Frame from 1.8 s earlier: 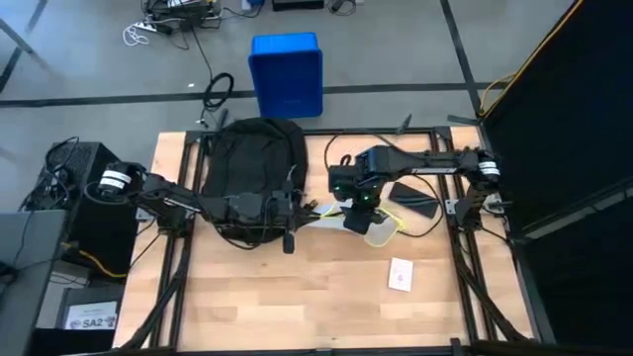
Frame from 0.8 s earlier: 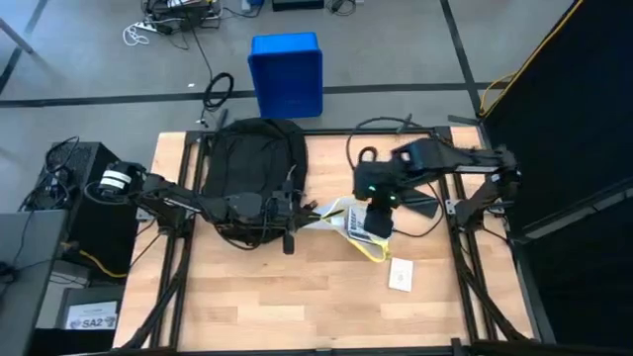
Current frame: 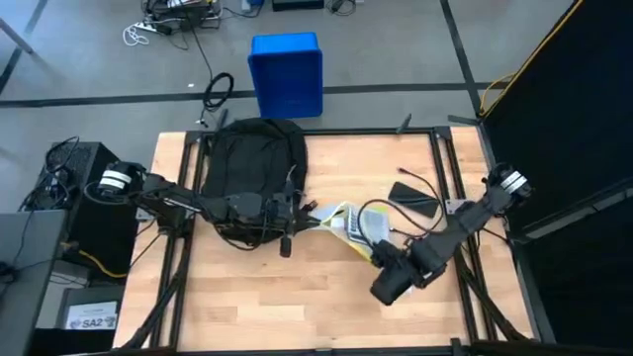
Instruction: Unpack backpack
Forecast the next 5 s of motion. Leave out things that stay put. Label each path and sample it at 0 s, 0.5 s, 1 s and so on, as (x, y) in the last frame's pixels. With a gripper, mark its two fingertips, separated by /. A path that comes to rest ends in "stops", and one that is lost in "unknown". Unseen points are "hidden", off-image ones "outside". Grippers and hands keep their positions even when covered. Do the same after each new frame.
white calculator: (367, 225) (367, 226) (367, 227) (367, 227) (366, 227) (364, 227) (363, 228) (361, 230) (359, 230) (355, 229) (353, 229)
small white and pink card box: (401, 274) hidden hidden (401, 274) hidden hidden hidden (339, 231) (343, 231) (345, 227) (343, 224)
right gripper: (380, 258)/(390, 274) (382, 261)/(398, 282) (385, 264)/(399, 282) (388, 266)/(401, 282) (387, 267)/(400, 281) (385, 266)/(397, 281) (369, 250)/(379, 265) (348, 230)/(356, 245) (344, 221)/(351, 237) stops

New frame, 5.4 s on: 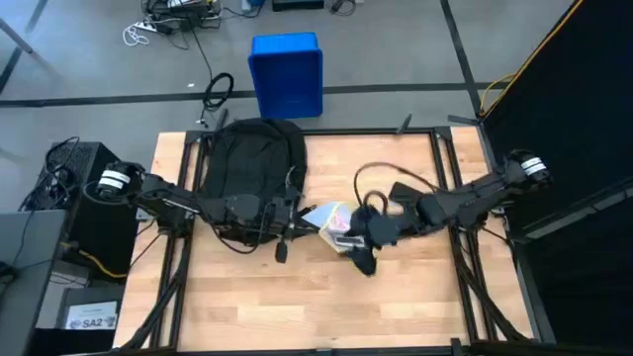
translucent zipper pouch with yellow trim: (344, 229) (344, 229) (344, 229) (344, 229) (343, 232) (339, 237) (334, 244) (329, 250) (329, 248) stops
white calculator: (352, 228) (352, 228) (352, 228) (351, 228) (350, 232) (344, 242) (338, 253) (332, 265) (329, 258) (326, 253) (325, 252)
small white and pink card box: (342, 222) (343, 223) (344, 224) (344, 224) (343, 228) (342, 237) (342, 249) (342, 260) (346, 255) (348, 251) (348, 250)
left gripper: (320, 229)/(320, 231) (320, 230)/(320, 232) (320, 230)/(320, 232) (320, 230)/(320, 232) (320, 230)/(320, 232) (319, 229)/(319, 231) (317, 227)/(317, 229) (315, 225)/(315, 227) (314, 228)/(311, 242) (312, 249)/(305, 271) (324, 265)/(320, 288)
right gripper: (345, 233)/(349, 244) (359, 242)/(363, 252) (373, 251)/(377, 260) (374, 257)/(378, 266) (365, 260)/(368, 265) (361, 261)/(363, 265) (359, 263)/(360, 266) (357, 264)/(357, 267) (354, 258)/(353, 261) (351, 255)/(350, 257) (349, 254)/(348, 256)

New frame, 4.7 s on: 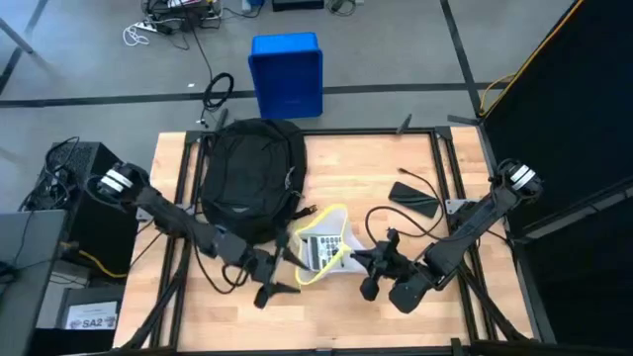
small white and pink card box: (348, 250) (347, 249) (346, 248) (346, 248) (347, 250) (351, 256) (351, 257) hidden (356, 258) (359, 260) hidden
left gripper: (310, 269)/(301, 292) (333, 262)/(333, 286) (337, 255)/(343, 278) (335, 250)/(342, 272) (338, 261)/(339, 264) (338, 264)/(339, 266) (341, 264)/(342, 266) (332, 259)/(332, 263) (311, 251)/(309, 256) (319, 266)/(318, 270) (330, 264)/(327, 273)
right gripper: (350, 254)/(349, 256) (348, 253)/(347, 255) (347, 254)/(346, 256) (345, 254)/(344, 256) (345, 256)/(344, 260) (346, 265)/(344, 275) (345, 253)/(341, 265) (345, 257)/(344, 262) (358, 269)/(357, 272) stops

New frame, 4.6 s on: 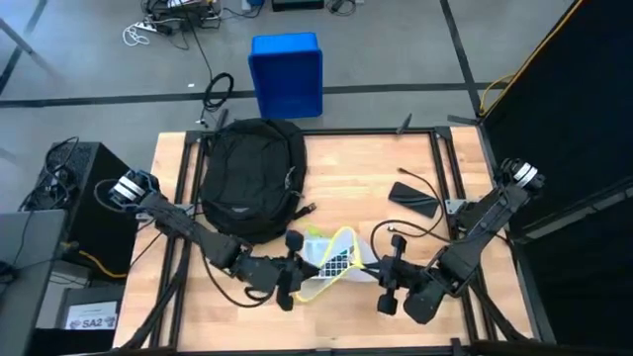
translucent zipper pouch with yellow trim: (331, 259) (331, 259) (331, 258) (331, 258) (331, 257) (331, 256) (329, 254) (333, 248) (316, 252) (310, 268) (310, 276)
white calculator: (326, 258) (326, 257) (326, 256) (325, 256) (324, 256) (322, 256) (315, 249) hidden (295, 240) (296, 246) (297, 250)
small white and pink card box: (359, 260) hidden hidden hidden hidden hidden (347, 252) hidden (337, 261) (333, 284) (332, 293)
left gripper: (320, 269)/(319, 273) (332, 263)/(328, 272) (344, 256)/(337, 272) (348, 260)/(345, 269) (338, 255)/(336, 261) (325, 247)/(323, 252) (289, 238)/(288, 241) (254, 211)/(253, 213) (251, 214)/(250, 217) (256, 224)/(255, 235) (255, 223)/(255, 239)
right gripper: (361, 266)/(360, 269) (358, 267)/(357, 270) (355, 268)/(354, 271) (353, 268)/(352, 271) (357, 271)/(356, 274) (361, 275)/(360, 278) (367, 260)/(366, 263) (390, 250)/(388, 254) (404, 241)/(400, 252) (394, 242)/(390, 251) (367, 238)/(364, 243)

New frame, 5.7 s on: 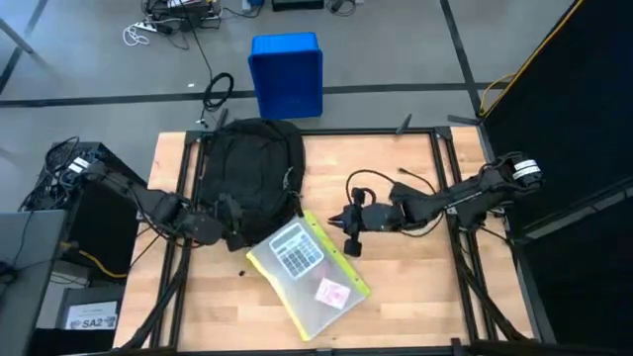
translucent zipper pouch with yellow trim: (310, 276) (310, 276) (310, 276) (310, 276) (310, 276) (315, 279) (333, 291) (341, 296) stops
white calculator: (297, 250) (297, 250) (297, 250) (297, 250) (297, 251) (303, 254) (327, 264) (339, 269) (343, 270) stops
small white and pink card box: (332, 293) (332, 293) (332, 293) (332, 293) (332, 294) (332, 301) (343, 315) (347, 321) stops
black backpack: (251, 183) (251, 183) (251, 183) (251, 183) (252, 183) (258, 182) (275, 185) (284, 187) (294, 187) (300, 188) (301, 187)
left gripper: (246, 210)/(249, 223) (242, 207)/(244, 218) (245, 208)/(246, 217) (256, 217)/(255, 226) (266, 223)/(265, 230) (274, 220)/(273, 224) (284, 201)/(284, 204) (286, 192)/(286, 195) (294, 191)/(294, 194) (300, 190)/(300, 193) (299, 188)/(299, 191)
right gripper: (327, 219)/(327, 223) (327, 208)/(327, 214) (326, 203)/(326, 208) (325, 214)/(325, 219) (324, 230)/(325, 235) (325, 231)/(326, 236) (326, 239)/(327, 244) (326, 246)/(327, 250) (331, 265)/(333, 270) (336, 284)/(338, 290) (325, 279)/(328, 290)

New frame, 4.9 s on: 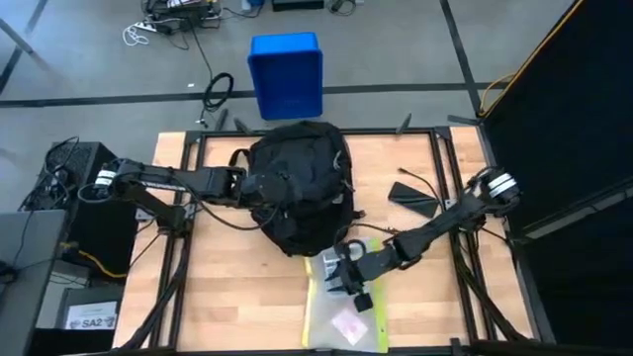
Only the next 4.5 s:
translucent zipper pouch with yellow trim: (345, 298) (347, 293) (349, 288) (347, 289) (345, 293) (345, 293) (345, 293) (345, 293) (341, 294) (332, 293)
white calculator: (345, 271) (347, 267) (349, 263) (349, 265) (345, 269) (344, 270) (344, 270) (344, 270) (336, 272) (320, 274)
right gripper: (324, 281)/(327, 291) (329, 272)/(333, 289) (333, 264)/(338, 287) (333, 265)/(339, 283) (330, 278)/(337, 294) (343, 266)/(349, 283) (374, 261)/(375, 269) (378, 269)/(375, 281) (359, 274)/(353, 294) (348, 268)/(340, 285)

